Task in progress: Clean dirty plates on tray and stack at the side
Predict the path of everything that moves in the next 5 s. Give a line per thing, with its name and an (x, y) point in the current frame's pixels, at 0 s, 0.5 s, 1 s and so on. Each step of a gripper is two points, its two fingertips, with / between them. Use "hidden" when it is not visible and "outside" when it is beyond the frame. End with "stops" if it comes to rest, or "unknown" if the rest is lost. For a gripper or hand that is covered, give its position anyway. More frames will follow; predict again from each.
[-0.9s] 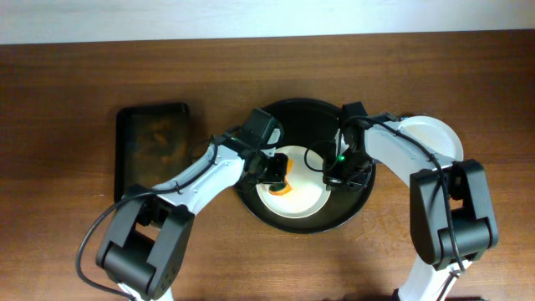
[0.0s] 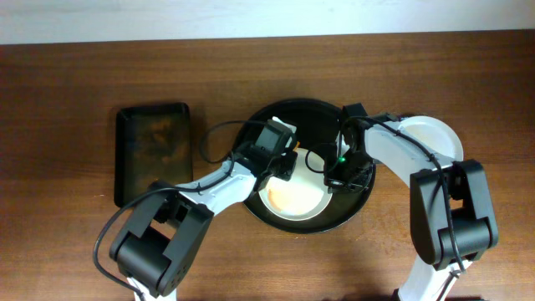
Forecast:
white plate: (295, 184) (294, 185) (296, 187) (305, 185) (353, 158) (349, 134) (375, 150) (431, 149) (424, 148) stops
green and orange sponge: (287, 157) hidden hidden (247, 162) (247, 162) (247, 162) (247, 162) (231, 164) (193, 174) (173, 176) (156, 150)
robot's left gripper: (286, 157)/(286, 157) (272, 171)/(272, 171) (244, 154)/(244, 154) (243, 158)/(243, 158) (243, 158)/(243, 158) (243, 158)/(243, 158) (243, 158)/(243, 158) (243, 158)/(243, 158) (187, 176)/(187, 176) (172, 184)/(175, 184) (148, 160)/(165, 157)
robot's right gripper: (330, 193)/(330, 193) (330, 194)/(330, 194) (324, 190)/(339, 193) (347, 185)/(347, 185) (380, 140)/(380, 140) (373, 124)/(373, 124) (430, 137)/(430, 137) (451, 151)/(464, 161) (339, 162)/(356, 161) (357, 192)/(401, 189) (357, 193)/(400, 190)

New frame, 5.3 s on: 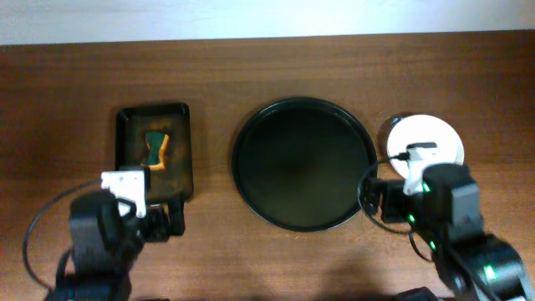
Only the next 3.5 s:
robot's left gripper: (136, 195)/(182, 193) (138, 210)/(184, 210) (138, 210)/(184, 210) (138, 210)/(184, 210) (136, 209)/(182, 209) (140, 191)/(185, 192) stops
robot's right gripper: (364, 180)/(410, 177) (373, 197)/(420, 195) (378, 180)/(423, 175) (370, 186)/(412, 182) stops

